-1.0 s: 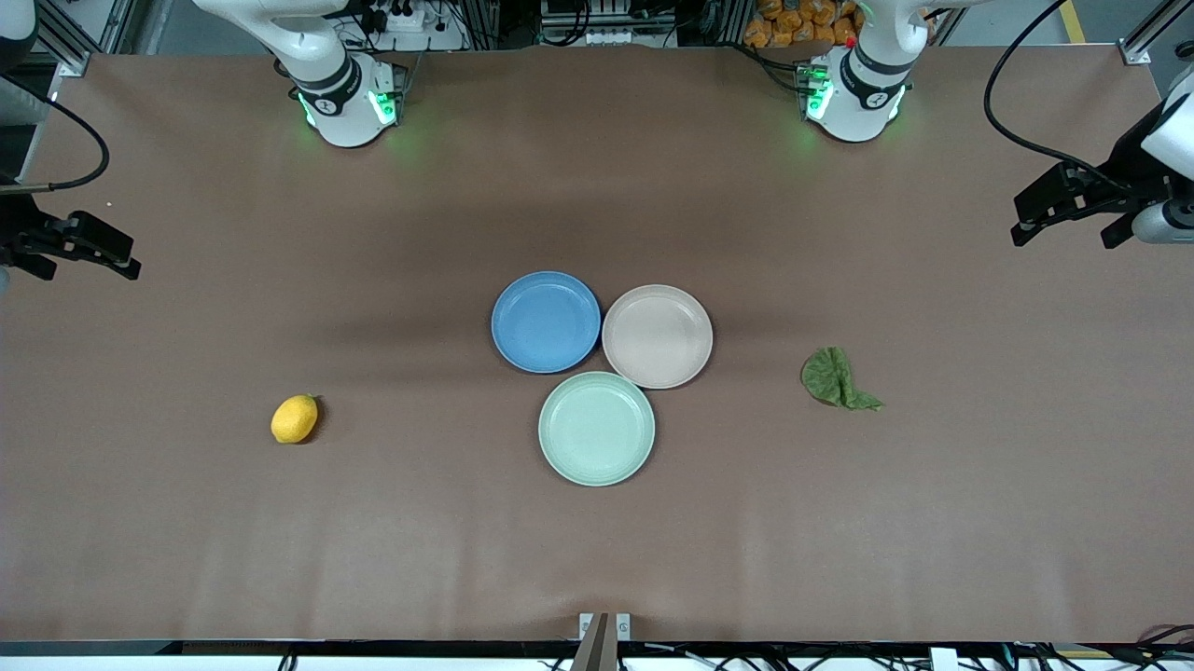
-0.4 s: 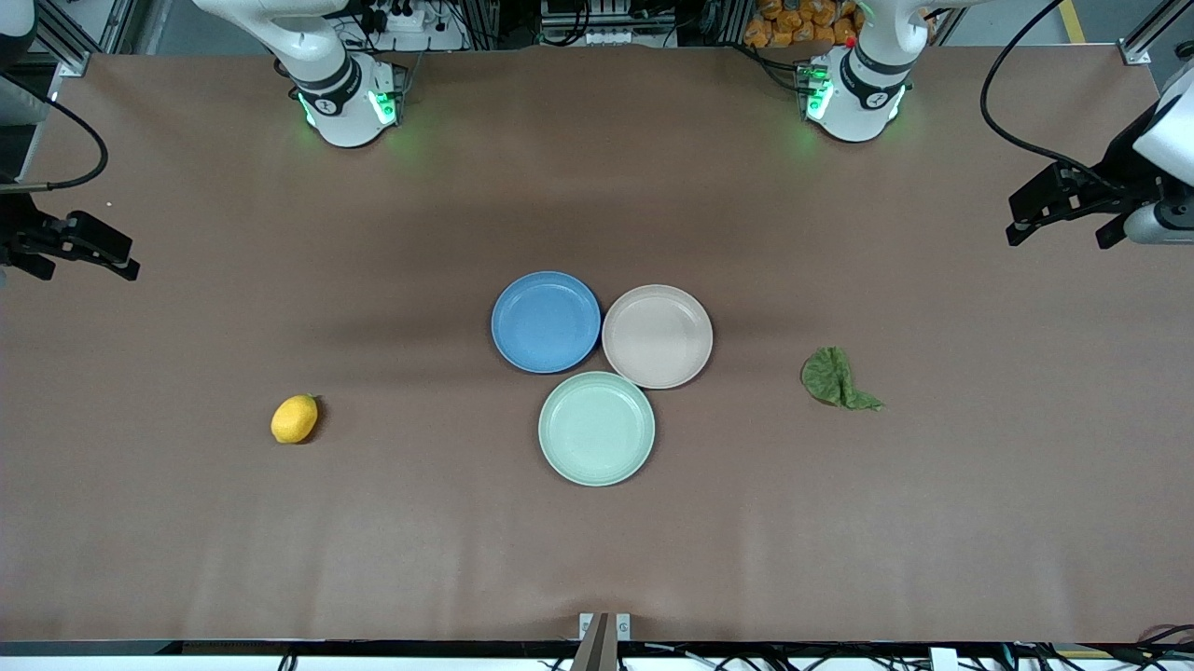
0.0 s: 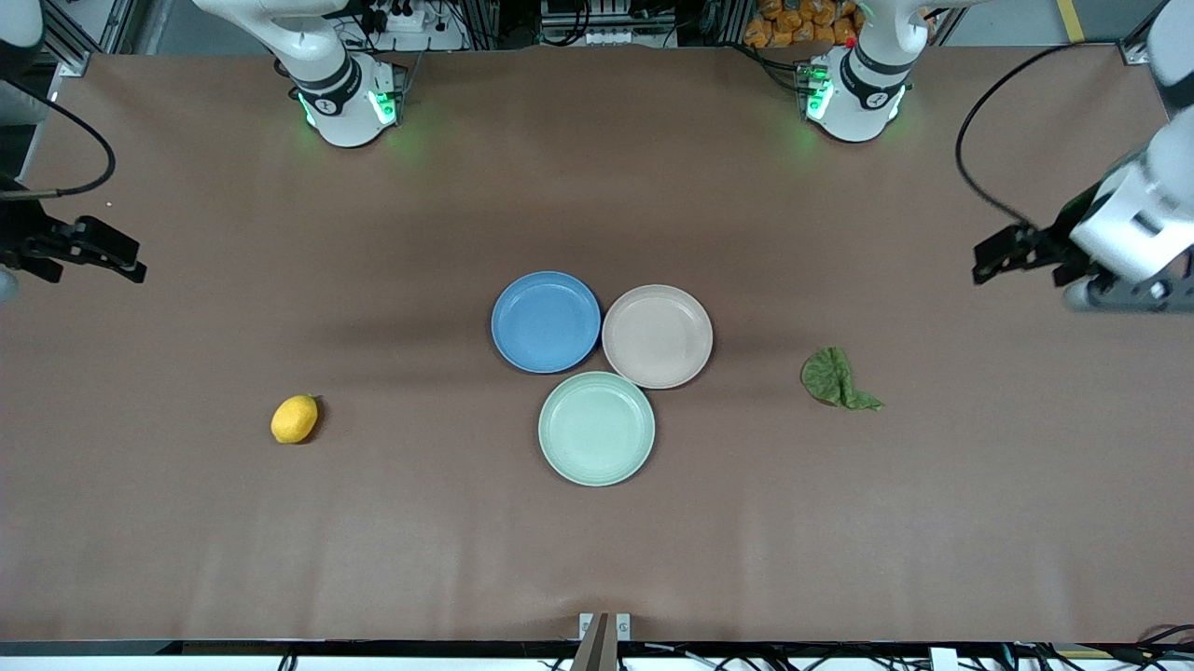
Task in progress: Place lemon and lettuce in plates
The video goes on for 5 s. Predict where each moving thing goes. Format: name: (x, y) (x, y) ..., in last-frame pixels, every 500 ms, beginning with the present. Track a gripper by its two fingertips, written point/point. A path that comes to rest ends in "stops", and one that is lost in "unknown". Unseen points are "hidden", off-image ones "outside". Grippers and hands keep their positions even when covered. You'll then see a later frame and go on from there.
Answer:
yellow lemon: (295, 419) (295, 419) (295, 419) (295, 419) (295, 419) (295, 419) (298, 418) (318, 401) (398, 366) (477, 335) (524, 327)
green lettuce leaf: (838, 380) (838, 380) (838, 380) (838, 380) (838, 380) (831, 382) (803, 378) (734, 357) hidden hidden hidden
robot's left gripper: (978, 279)/(1051, 280) (919, 328)/(980, 329) (873, 363)/(925, 364) (827, 379)/(873, 377) (830, 381)/(858, 379) (828, 383)/(829, 383) (801, 377)/(802, 377) (725, 354)/(727, 354) (678, 338)/(679, 338) (668, 334)/(669, 333) (659, 338)/(671, 332)
robot's right gripper: (66, 277)/(142, 277) (126, 339)/(194, 339) (190, 387)/(249, 387) (234, 405)/(286, 411) (262, 409)/(310, 418) (278, 414)/(315, 422) (285, 413)/(316, 420) (300, 403)/(332, 407) (378, 361)/(410, 369) (470, 320)/(500, 333) (514, 311)/(541, 327)

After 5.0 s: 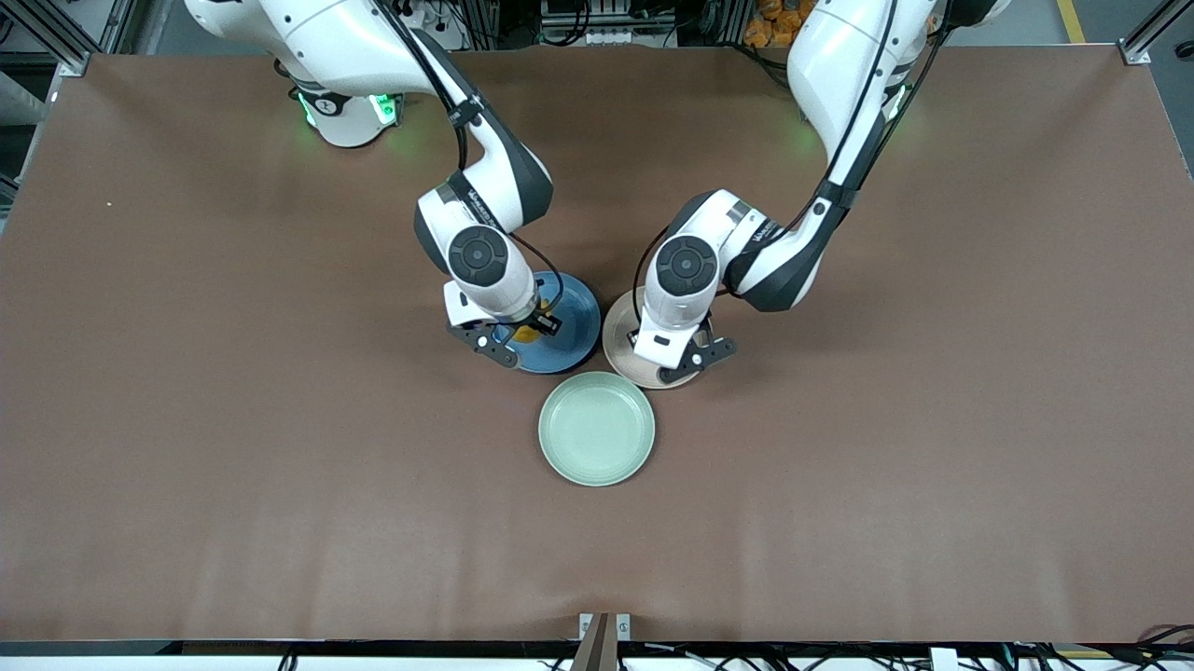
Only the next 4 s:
robot's left gripper: (657, 341)/(672, 334) (676, 379)/(727, 357) (764, 369)/(824, 350) (909, 331)/(979, 318) (955, 275)/(1030, 262) (986, 258)/(1062, 245) (999, 258)/(1077, 248) (1015, 258)/(1094, 250) (1019, 257)/(1098, 250)
robot's right gripper: (516, 311)/(544, 328) (511, 310)/(552, 334) (461, 341)/(505, 362) (360, 380)/(408, 392) (279, 383)/(329, 386) (266, 344)/(320, 342) (201, 328)/(261, 320) (70, 294)/(145, 278) outside/(76, 227)

